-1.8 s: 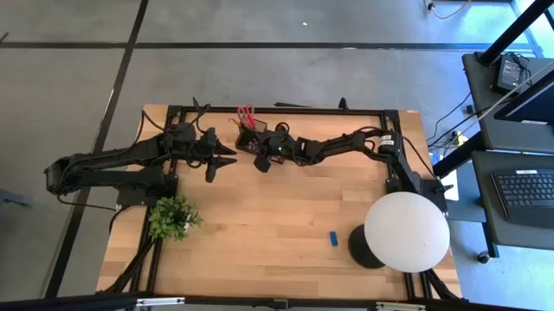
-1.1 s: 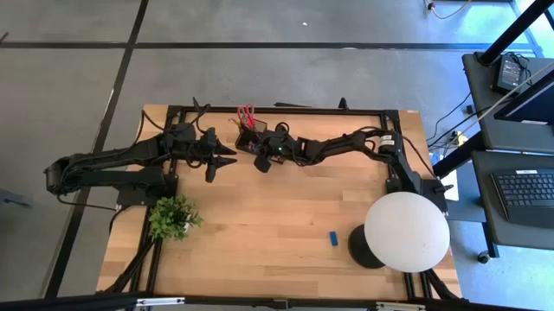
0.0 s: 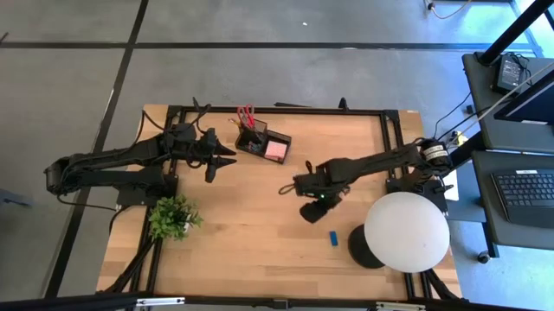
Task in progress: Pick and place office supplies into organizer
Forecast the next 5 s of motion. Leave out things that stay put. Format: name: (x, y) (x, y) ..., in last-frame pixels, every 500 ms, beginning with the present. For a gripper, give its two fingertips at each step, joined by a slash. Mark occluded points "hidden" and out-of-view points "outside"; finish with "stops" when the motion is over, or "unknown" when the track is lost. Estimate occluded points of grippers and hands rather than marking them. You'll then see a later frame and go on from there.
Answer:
robot's right gripper: (319, 216)/(325, 211) (326, 228)/(340, 220) (328, 236)/(342, 229) (327, 242)/(342, 237) (331, 243)/(342, 238) (335, 241)/(341, 239) (335, 241)/(338, 239) (307, 223)/(310, 221) (263, 170)/(265, 167) (246, 142)/(249, 139) (249, 148)/(251, 145)

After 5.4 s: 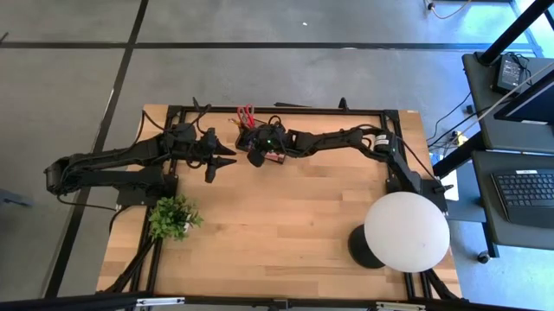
robot's left gripper: (236, 155)/(237, 161) (236, 155)/(237, 161) (236, 155)/(237, 161) (236, 155)/(237, 161) (236, 155)/(237, 161) (236, 154)/(237, 159) (214, 142)/(214, 149) (205, 141)/(206, 147) (211, 143)/(213, 148) stops
robot's right gripper: (253, 142)/(255, 139) (254, 143)/(256, 140) (254, 143)/(256, 140) (254, 143)/(257, 140) (253, 144)/(257, 139) (255, 161)/(256, 155) (302, 163)/(302, 156) (328, 167)/(328, 160) (341, 170)/(340, 163) (339, 171)/(339, 164) (336, 176)/(336, 168)

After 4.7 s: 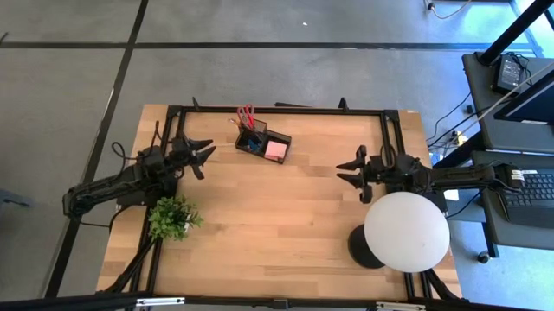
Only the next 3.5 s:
robot's right gripper: (337, 174)/(336, 167) (336, 176)/(336, 168) (336, 175)/(337, 168) (346, 160)/(348, 153) (350, 155)/(352, 148) stops

